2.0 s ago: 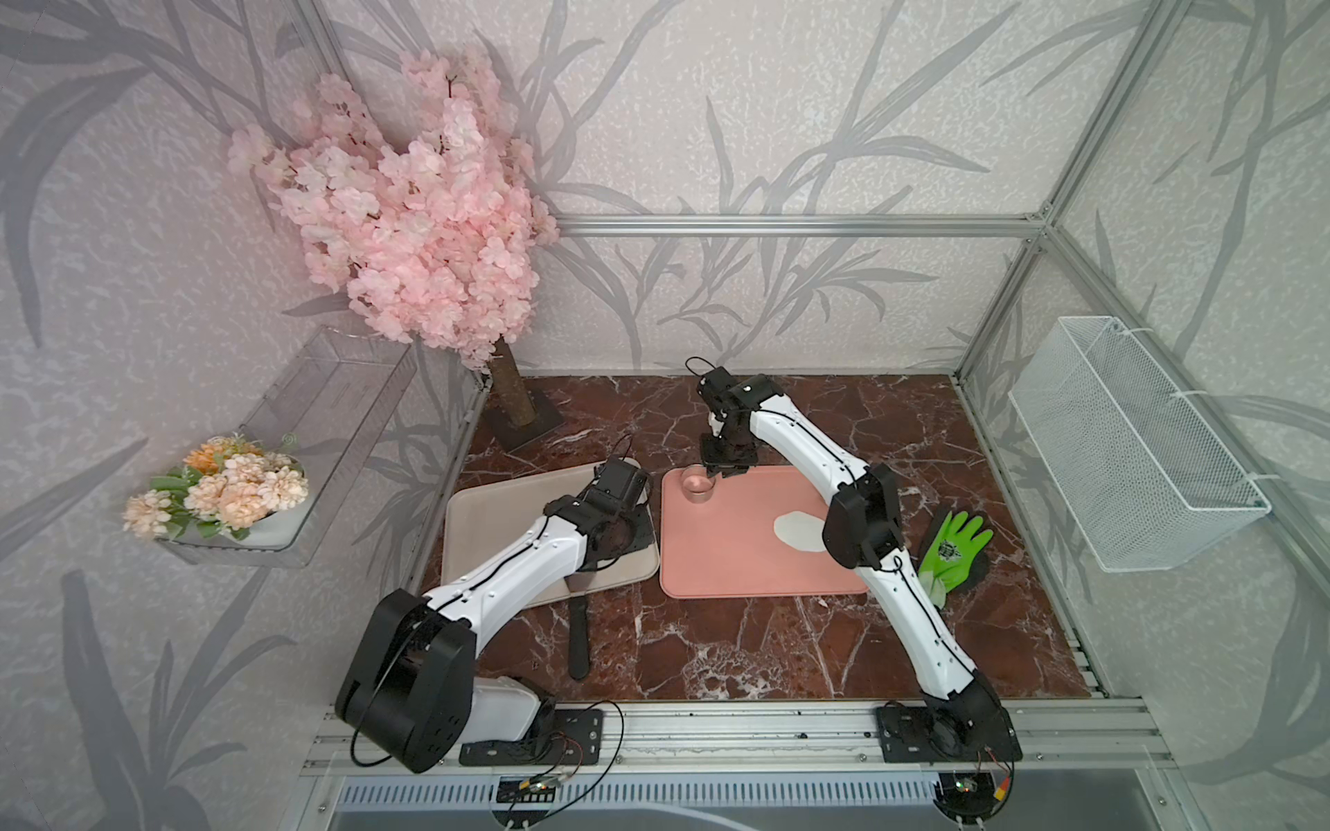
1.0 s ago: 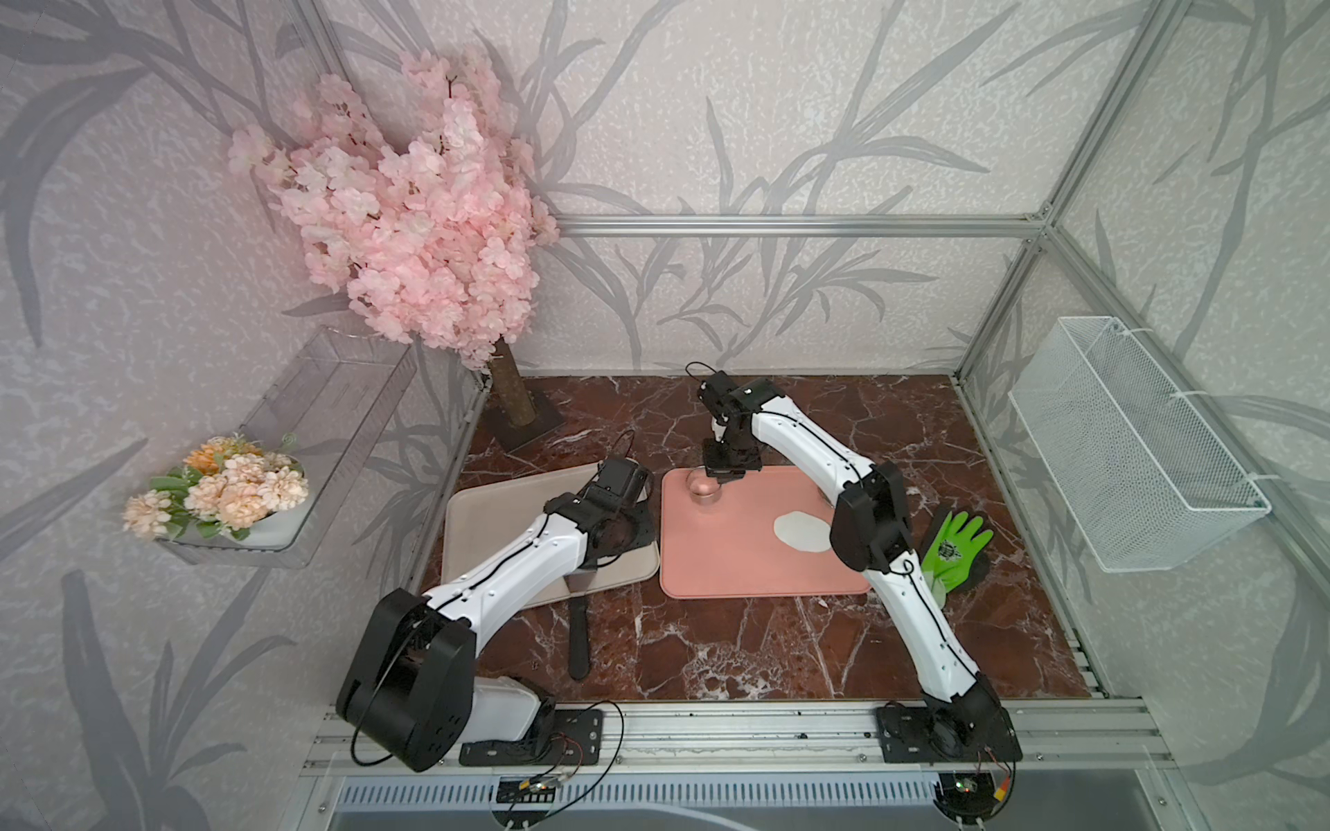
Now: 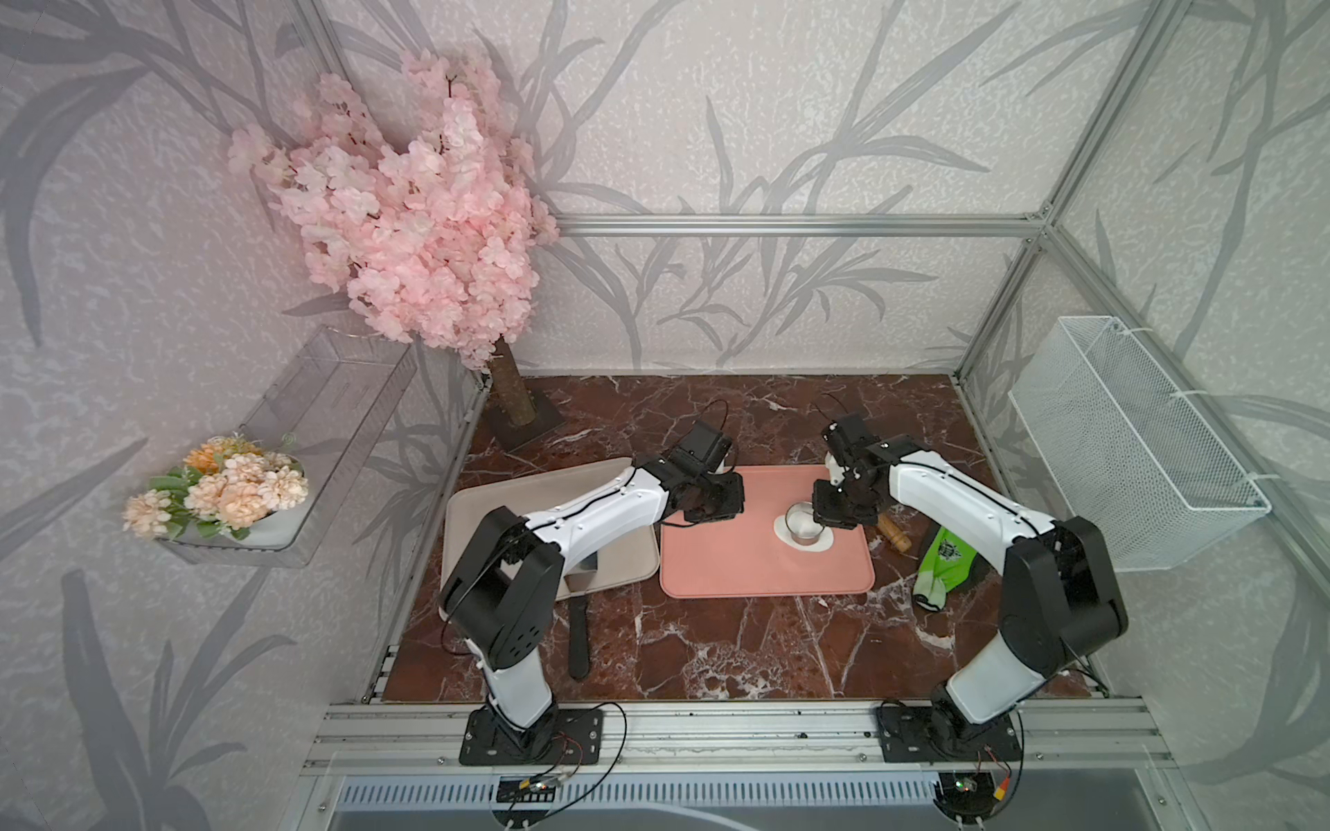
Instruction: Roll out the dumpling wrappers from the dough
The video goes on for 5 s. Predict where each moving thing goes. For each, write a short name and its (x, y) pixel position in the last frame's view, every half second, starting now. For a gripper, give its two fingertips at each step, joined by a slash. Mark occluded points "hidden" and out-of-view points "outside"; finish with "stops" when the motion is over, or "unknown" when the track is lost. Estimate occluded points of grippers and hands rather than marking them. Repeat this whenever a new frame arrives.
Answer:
robot's left gripper: (737, 506)/(739, 506) (771, 509)/(773, 508) (787, 506)/(789, 505) (794, 513)/(795, 513) (795, 514)/(796, 514) (795, 517)/(795, 517) stops

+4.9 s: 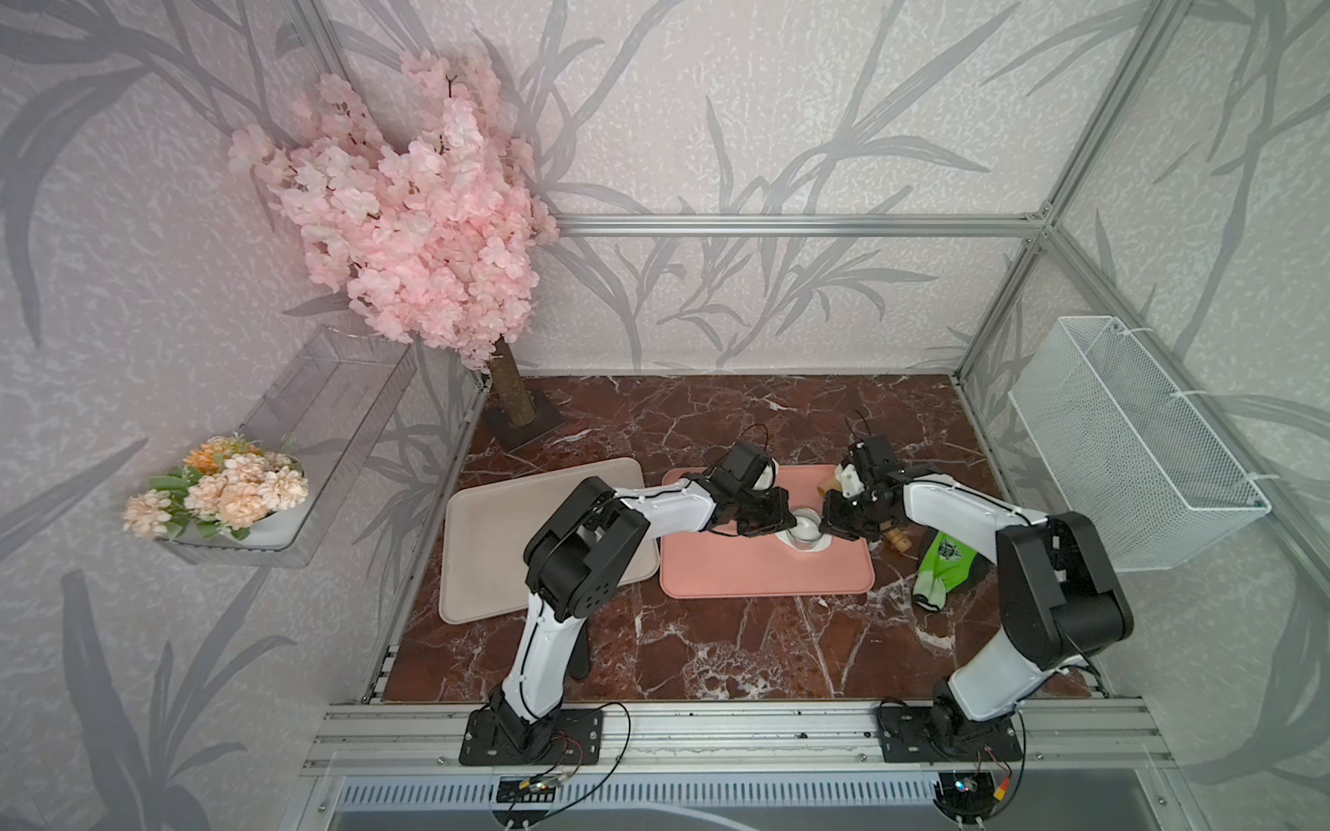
metal ring cutter: (804, 526) (804, 526) (804, 526) (807, 526) (810, 526) (793, 521) (777, 524) stops
white dough sheet: (804, 532) (804, 532) (804, 532) (805, 532) (808, 532) (791, 526) (776, 528) stops
round dumpling wrapper: (804, 532) (804, 532) (804, 532) (807, 531) (810, 530) (792, 525) (776, 528) stops
robot's left gripper: (790, 524)/(790, 524) (789, 524)/(790, 524) (789, 524)/(790, 524) (788, 521)/(789, 521) (751, 514)/(756, 513) (709, 535)/(714, 533) (706, 530)/(711, 528) (729, 522)/(739, 519) (754, 528)/(758, 527) stops
robot's right gripper: (823, 530)/(824, 530) (823, 530)/(824, 530) (823, 530)/(824, 530) (823, 529)/(824, 530) (829, 530)/(830, 531) (808, 524)/(809, 524) (791, 529)/(793, 529) stops

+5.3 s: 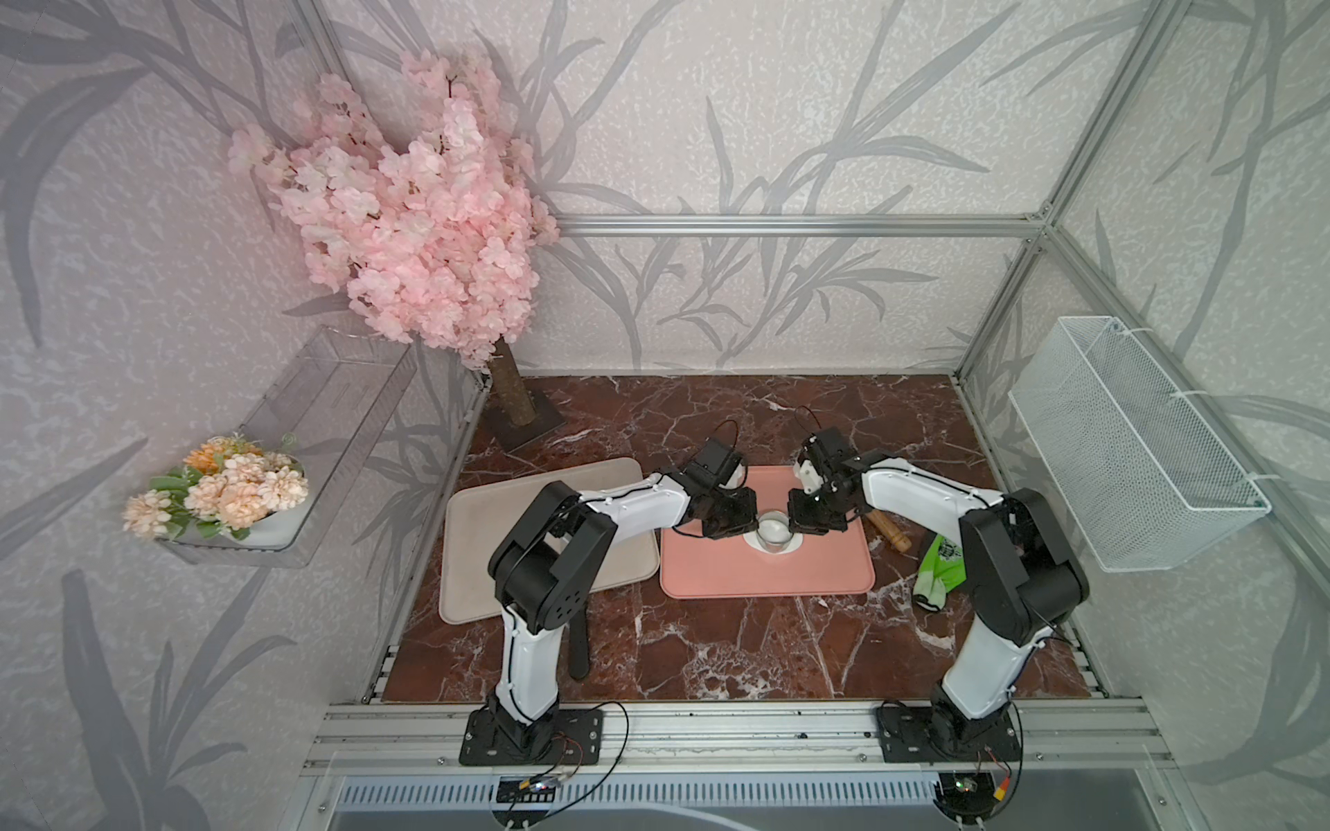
robot's right gripper: (789, 529)/(790, 529) (786, 531)/(794, 532) (781, 527)/(803, 531) (802, 533)/(817, 539) (797, 535)/(808, 541) (794, 537)/(799, 539) (799, 537)/(801, 538) (800, 534)/(802, 535) stops

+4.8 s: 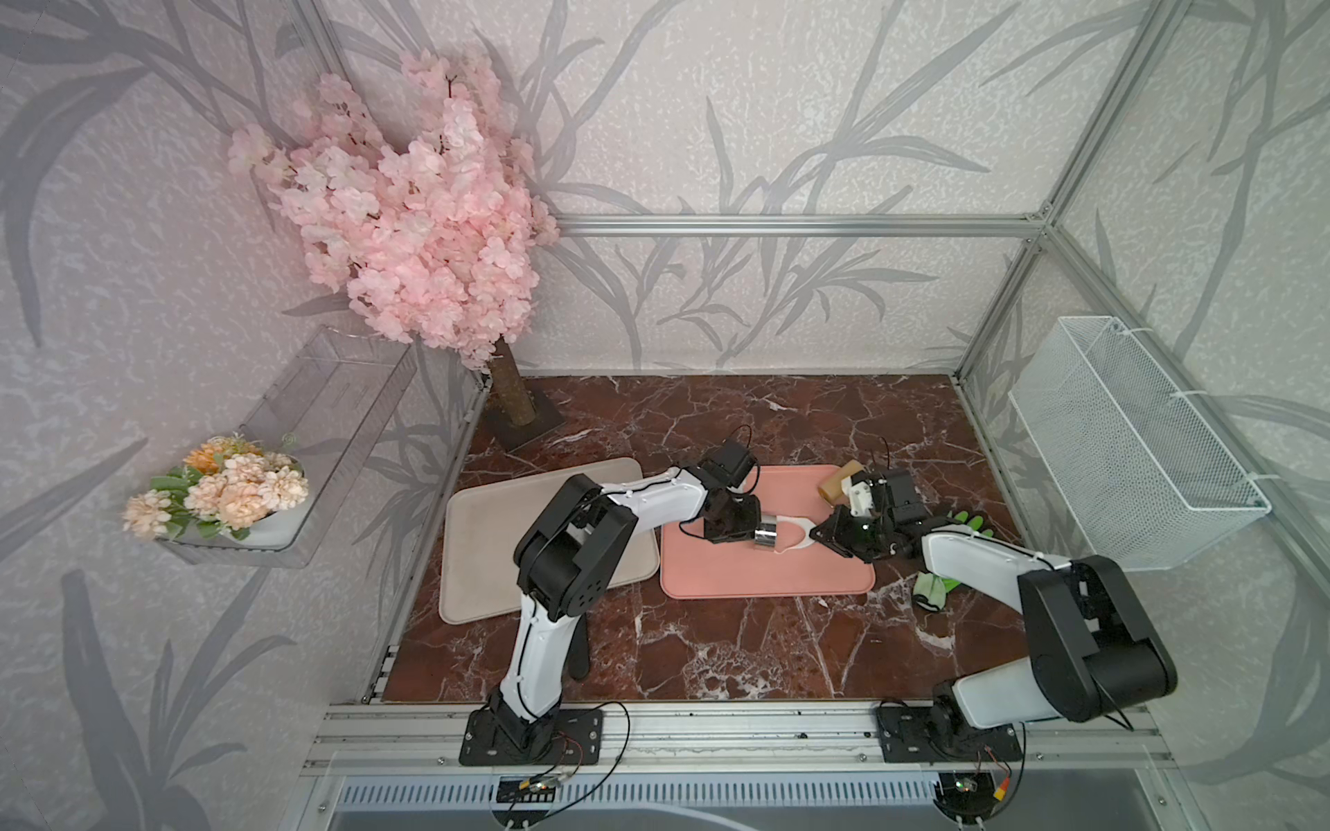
metal ring cutter: (765, 530) (773, 534) (788, 534) (793, 540) (794, 540) (792, 540) (787, 537) (779, 528) (763, 517) (747, 509) (731, 502)
white dough sheet: (785, 532) (788, 534) (790, 538) (801, 544) (806, 546) (807, 547) (808, 547) (807, 544) (801, 542) stops
round dumpling wrapper: (769, 532) (775, 536) (788, 536) (793, 543) (794, 544) (792, 544) (787, 540) (779, 530) (763, 519) (747, 513) (736, 521)
robot's left gripper: (753, 536)/(754, 536) (752, 538)/(753, 538) (752, 537)/(753, 537) (753, 528)/(754, 527) (762, 531)/(774, 529) (776, 537)/(788, 536) (775, 545)/(777, 545) (768, 533)/(769, 533) (746, 522)/(747, 522) (731, 513)/(732, 513) (717, 503)/(719, 502)
robot's right gripper: (811, 533)/(812, 534) (811, 533)/(812, 534) (809, 535)/(821, 542) (815, 538)/(844, 553) (818, 539)/(848, 553) (818, 540)/(846, 554) stops

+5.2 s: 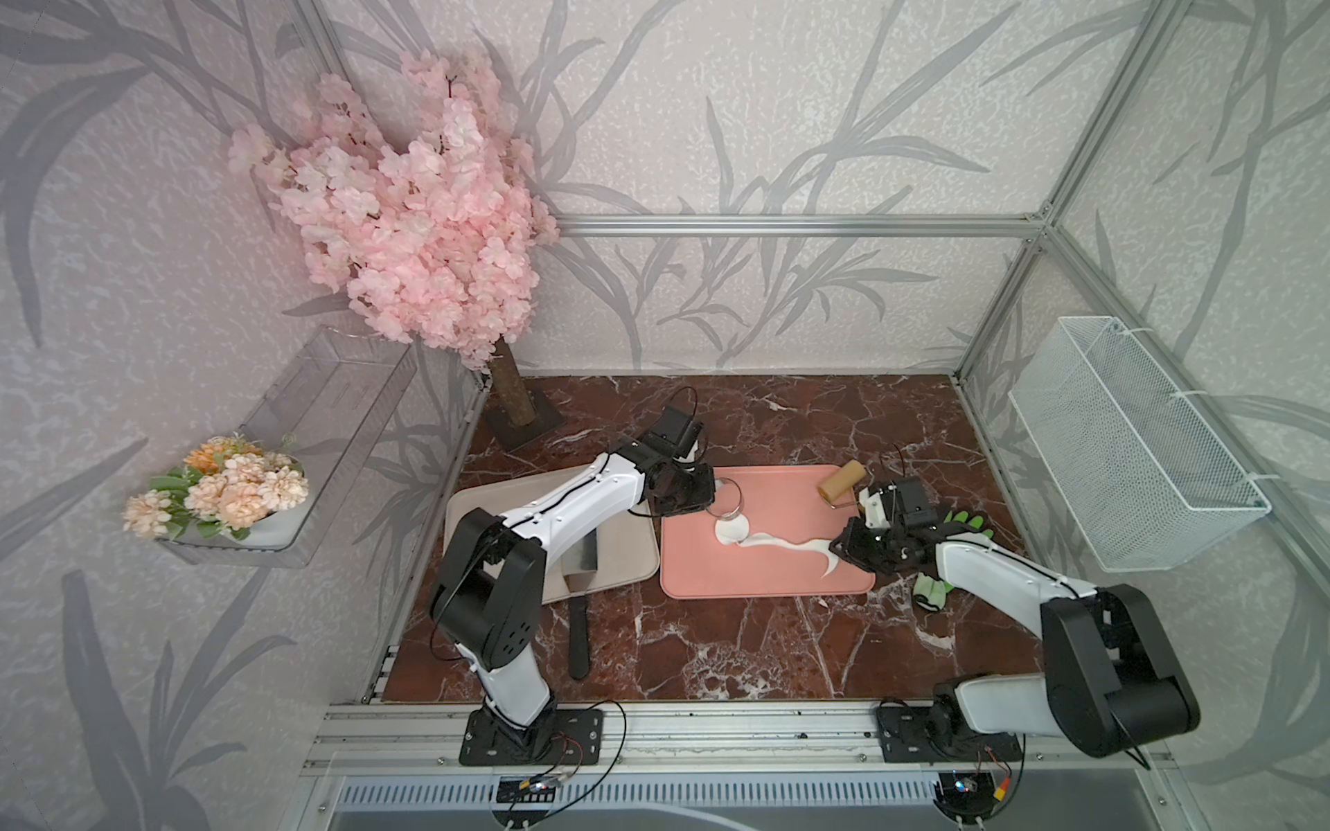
white dough sheet: (792, 546) (793, 546) (794, 546) (796, 544) (805, 544) (822, 527) (833, 501) (811, 474) (793, 480) (804, 490) (803, 488)
robot's left gripper: (709, 503)/(711, 502) (706, 509)/(707, 509) (694, 512)/(695, 512) (687, 505)/(689, 505) (681, 507)/(694, 503) (675, 494)/(698, 488) (661, 490)/(685, 483) (654, 505)/(679, 497) stops
robot's right gripper: (831, 547)/(837, 550) (833, 545)/(837, 548) (832, 545)/(836, 546) (835, 539)/(836, 539) (841, 545)/(842, 545) (844, 514)/(845, 515) (838, 474)/(839, 474) (812, 446)/(813, 447) (803, 440)/(804, 440) (796, 473)/(797, 473) (783, 467)/(784, 467)

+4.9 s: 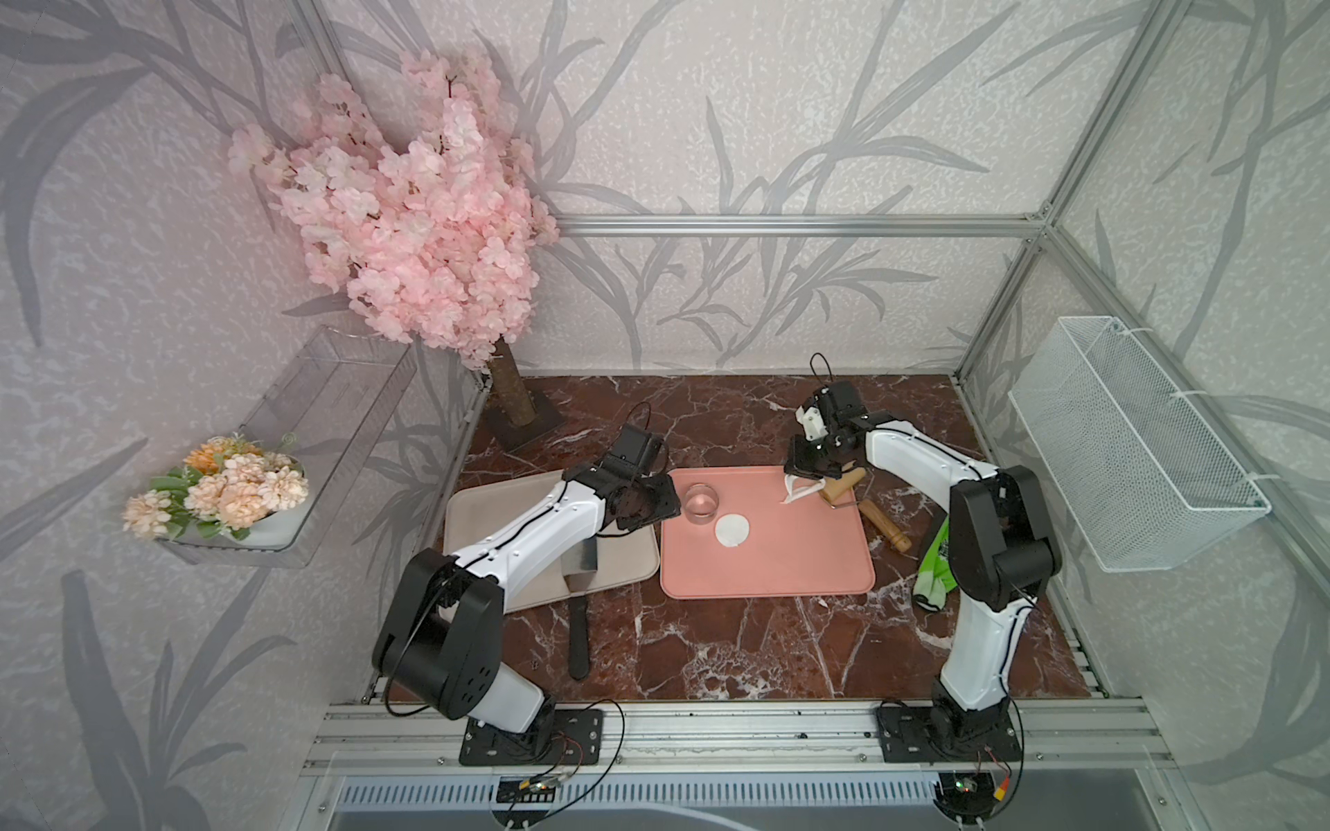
robot's left gripper: (655, 512)/(679, 503) (654, 512)/(679, 503) (657, 510)/(681, 502) (683, 504)/(695, 500) (755, 516)/(779, 516) (783, 491)/(805, 493) (790, 485)/(805, 487) (790, 488)/(791, 489) (777, 482)/(782, 483) (768, 482)/(788, 483) (761, 482)/(781, 480)
robot's right gripper: (785, 469)/(786, 469) (771, 466)/(794, 468) (767, 484)/(795, 486) (774, 481)/(804, 489) (767, 470)/(795, 487) (776, 456)/(801, 478) (777, 458)/(801, 482) (781, 458)/(804, 481) (796, 468)/(823, 497) stops

